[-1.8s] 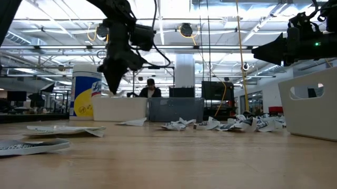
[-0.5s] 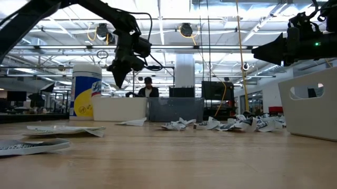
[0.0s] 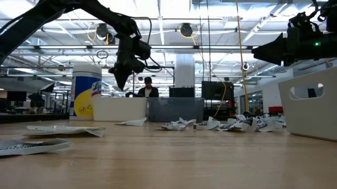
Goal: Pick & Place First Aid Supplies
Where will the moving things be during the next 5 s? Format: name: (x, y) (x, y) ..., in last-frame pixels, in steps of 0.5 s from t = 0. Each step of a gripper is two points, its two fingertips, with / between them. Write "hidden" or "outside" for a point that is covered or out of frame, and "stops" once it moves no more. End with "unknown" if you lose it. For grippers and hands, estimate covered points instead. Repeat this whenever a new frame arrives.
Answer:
robot's left gripper: (121, 90)/(121, 90) (124, 109)/(124, 109) (123, 109)/(125, 109) (119, 109)/(126, 109) (128, 100)/(119, 101) (136, 93)/(126, 95) (146, 87)/(134, 89) (139, 87)/(126, 82) (140, 100)/(128, 97) (140, 119)/(128, 119) (137, 124)/(129, 124)

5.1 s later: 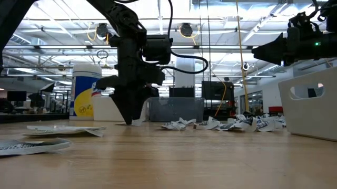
small white paper scrap: (131, 122) (130, 122) (127, 102) (127, 85) (121, 89) hidden hidden hidden hidden hidden hidden
robot's left gripper: (136, 124)/(130, 124) (132, 124)/(131, 124) (125, 100)/(125, 100) (130, 84)/(130, 84) (123, 89)/(123, 89) (120, 92)/(120, 92) (120, 102)/(120, 102) (120, 109)/(120, 109) (122, 108)/(122, 109) (125, 102)/(125, 103) (120, 90)/(121, 90)

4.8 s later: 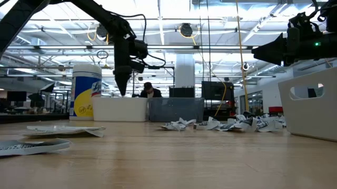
flat white paper scrap: (66, 129) (66, 129) (66, 129) (66, 129) (66, 129) (66, 129) (66, 129) (66, 129) (71, 123) (80, 95) (85, 56)
creased white paper scrap: (64, 133) (64, 133) (64, 133) (64, 133) (64, 133) (64, 133) (64, 133) (64, 133) (62, 132) (58, 133) (55, 135)
robot's left gripper: (123, 96)/(124, 95) (122, 86)/(120, 85) (109, 82)/(100, 80) (86, 76)/(75, 71) (72, 80)/(57, 72) (99, 87)/(93, 81) (98, 113)/(96, 115) (105, 126)/(105, 131) (100, 131)/(99, 133) (101, 118)/(100, 118) (90, 58)/(90, 58)

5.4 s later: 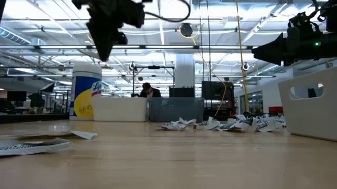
flat white paper scrap: (95, 55) (111, 83) (119, 89) (124, 92) hidden hidden hidden hidden hidden hidden hidden
robot's left gripper: (101, 60)/(101, 60) (116, 86)/(116, 86) (129, 91)/(129, 91) (129, 102)/(129, 102) (127, 111)/(127, 111) (129, 107)/(129, 107) (127, 95)/(128, 94) (128, 88)/(128, 86) (116, 86)/(115, 84) (90, 83)/(86, 80) (67, 75)/(52, 67)

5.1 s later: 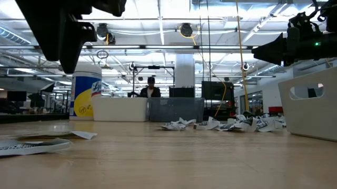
creased white paper scrap: (55, 135) (55, 135) (55, 135) (68, 109) (82, 83) (90, 62) (107, 73) (120, 87) hidden hidden hidden
robot's left gripper: (68, 74)/(52, 62) (67, 117)/(50, 120) (71, 135)/(58, 144) (65, 143)/(64, 144) (83, 101)/(83, 101) (89, 63)/(89, 63) (106, 78)/(106, 78) (122, 91)/(122, 91) (125, 98)/(125, 98) (124, 108)/(125, 108) (122, 108)/(125, 107)

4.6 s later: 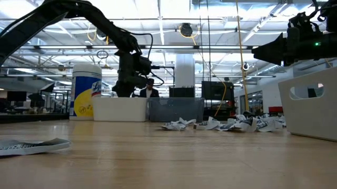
robot's left gripper: (124, 108)/(125, 108) (121, 108)/(126, 107) (123, 89)/(128, 86) (116, 76)/(114, 70) (90, 66)/(77, 56) (53, 53)/(19, 31) (62, 53)/(23, 19) (87, 52)/(59, 18) (103, 56)/(85, 19) (82, 116)/(53, 115) (50, 155)/outside

